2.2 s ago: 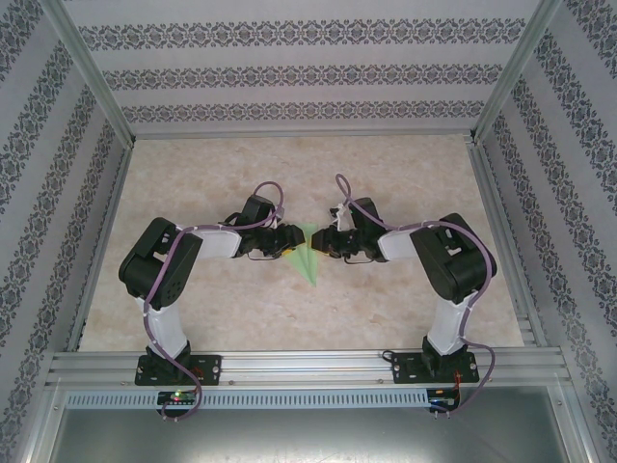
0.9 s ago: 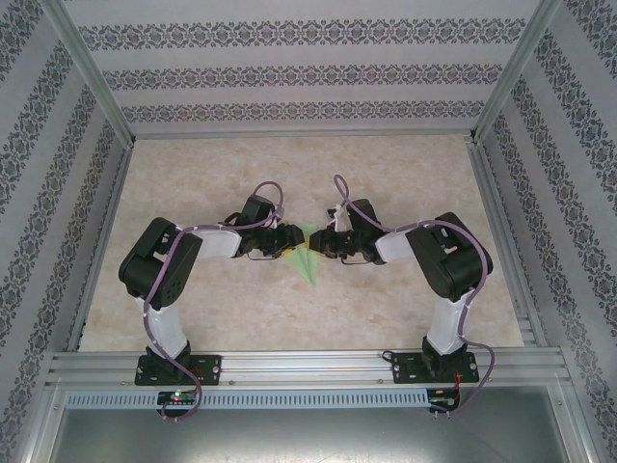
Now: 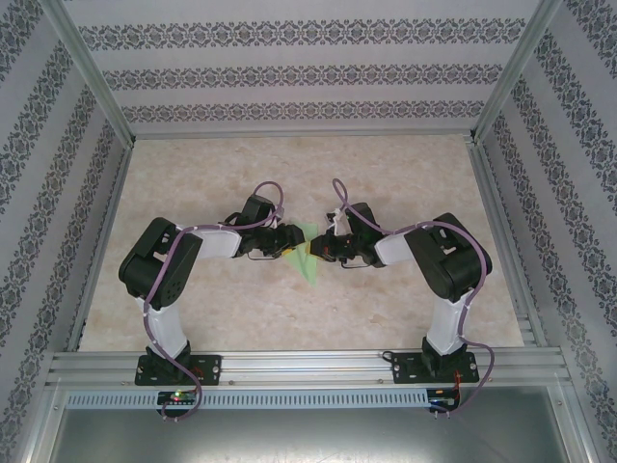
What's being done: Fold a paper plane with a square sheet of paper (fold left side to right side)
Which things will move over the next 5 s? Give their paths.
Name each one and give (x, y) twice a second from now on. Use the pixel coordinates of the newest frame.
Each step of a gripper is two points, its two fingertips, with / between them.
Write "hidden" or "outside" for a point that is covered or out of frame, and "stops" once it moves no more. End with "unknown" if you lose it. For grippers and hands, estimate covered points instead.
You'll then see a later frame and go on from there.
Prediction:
robot's left gripper: (294, 248)/(304, 242) (294, 247)/(304, 242) (294, 247)/(304, 242) (295, 248)/(305, 242) (291, 245)/(303, 239) (303, 237)/(309, 234) (308, 241)/(314, 238) stops
robot's right gripper: (307, 251)/(307, 251) (315, 250)/(315, 250) (317, 250)/(317, 250) (317, 249)/(317, 250) (317, 250)/(317, 250) (317, 250)/(317, 250) (316, 250)/(317, 250) (317, 250)/(317, 250) (317, 248)/(321, 249) (304, 271)/(307, 272) (306, 275)/(310, 275)

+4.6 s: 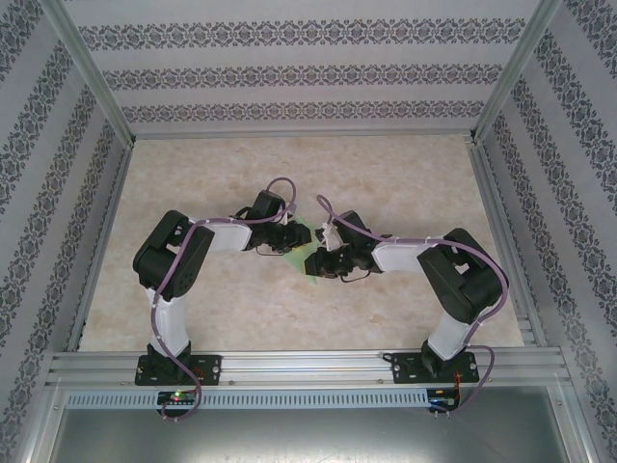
robot's left gripper: (305, 244)/(311, 241) (305, 244)/(311, 241) (305, 244)/(311, 241) (305, 244)/(311, 241) (305, 244)/(311, 241) (305, 244)/(311, 242) (301, 244)/(309, 240) (304, 247)/(309, 245) (309, 254)/(314, 252) (305, 249)/(309, 247) (294, 229)/(298, 227)
robot's right gripper: (304, 272)/(308, 272) (307, 275)/(311, 276) (308, 279)/(312, 279) (312, 284)/(314, 284) (316, 279)/(316, 279) (309, 267)/(310, 267) stops

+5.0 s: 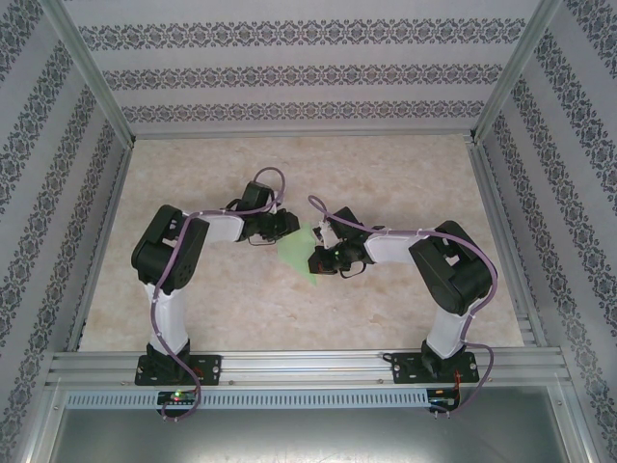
green paper: (299, 248) (298, 247) (298, 248) (299, 249) (299, 249) (302, 250) (299, 220) (300, 195) (303, 192) (303, 198) (309, 200)
robot's left gripper: (293, 229)/(298, 227) (288, 219)/(293, 216) (274, 212)/(280, 208) (273, 236)/(283, 231) (289, 241)/(299, 237) (305, 229)/(312, 225) (305, 201)/(305, 201) (300, 170)/(300, 170) (301, 173)/(301, 172) (301, 174)/(301, 173) (279, 182)/(291, 175)
robot's right gripper: (311, 271)/(311, 271) (310, 269)/(310, 269) (310, 271)/(310, 271) (323, 243)/(334, 243) (338, 247)/(350, 248) (345, 248)/(359, 251) (330, 242)/(346, 249) (312, 239)/(320, 246) (304, 227)/(307, 231) (310, 227)/(311, 229) (319, 236)/(320, 236)

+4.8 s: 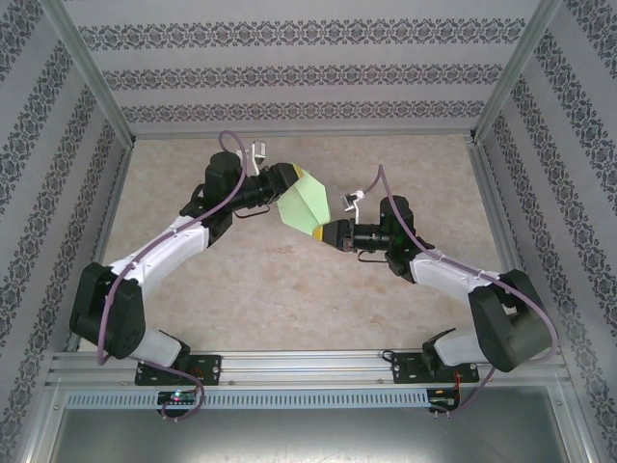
green paper: (305, 202) (316, 198) (328, 194) (328, 231) (327, 238) (327, 244) (327, 246) (323, 251) (324, 255) stops
robot's left gripper: (295, 179)/(301, 173) (243, 192)/(262, 189) (212, 212)/(236, 209) (213, 215)/(238, 212) (230, 226)/(253, 221) (286, 241)/(307, 233) (310, 239)/(324, 232) (315, 239)/(315, 239) (319, 239)/(319, 239) stops
robot's right gripper: (313, 234)/(314, 235) (331, 228)/(331, 228) (354, 220)/(354, 219) (347, 245)/(348, 240) (328, 288)/(345, 257) (349, 242)/(381, 234) (360, 246)/(388, 247) (347, 254)/(369, 258) (337, 236)/(349, 241) (334, 240)/(341, 244) (335, 242)/(337, 243)

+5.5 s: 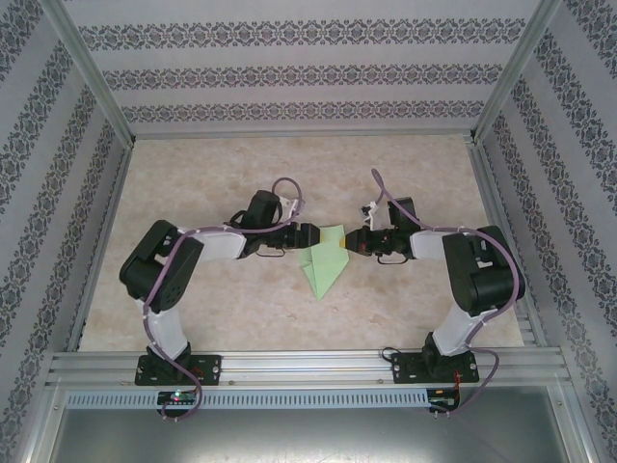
green paper: (325, 258) (326, 258) (325, 261) (326, 263) stops
robot's left gripper: (310, 239)/(322, 238) (301, 249)/(317, 252) (298, 276)/(315, 274) (315, 268)/(327, 266) (328, 264)/(338, 262) (313, 255)/(329, 255) (324, 283)/(341, 294) (323, 286)/(340, 300) (321, 286)/(331, 296) (323, 289)/(327, 293) (319, 289)/(322, 291)
robot's right gripper: (341, 244)/(341, 244) (341, 245)/(341, 245) (339, 249)/(339, 249) (340, 251)/(340, 251) (345, 256)/(345, 256) (347, 257)/(347, 257) (348, 258)/(348, 258) (346, 256)/(346, 256) (344, 258)/(344, 258) (344, 257)/(344, 257) (356, 225)/(370, 231)

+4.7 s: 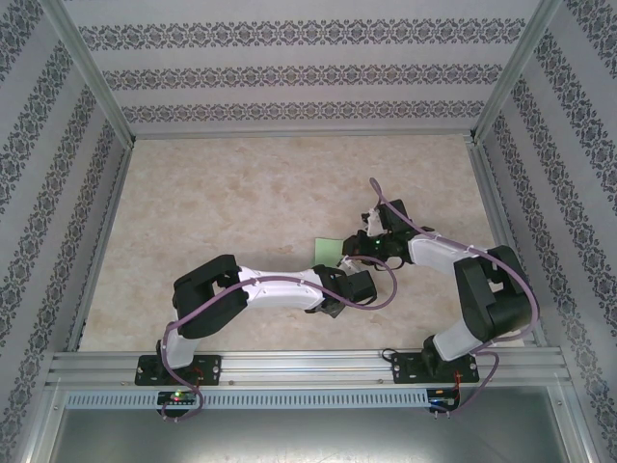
green paper: (330, 267) (328, 264) (328, 261) (335, 261) (336, 261) (338, 259) stops
robot's left gripper: (323, 289)/(327, 292) (316, 283)/(319, 285) (326, 276)/(329, 277) (334, 277)/(336, 278) (336, 279)/(338, 279) (336, 280)/(338, 280) (334, 279)/(340, 279) (327, 269)/(338, 269) (333, 270)/(334, 270) stops
robot's right gripper: (342, 252)/(347, 255) (363, 228)/(379, 234) (354, 249)/(369, 254) (345, 252)/(357, 256) (346, 255)/(356, 260) (339, 253)/(349, 258) (338, 254)/(348, 260) (338, 254)/(348, 260) (339, 254)/(349, 259) (342, 235)/(357, 245) (336, 236)/(351, 246)

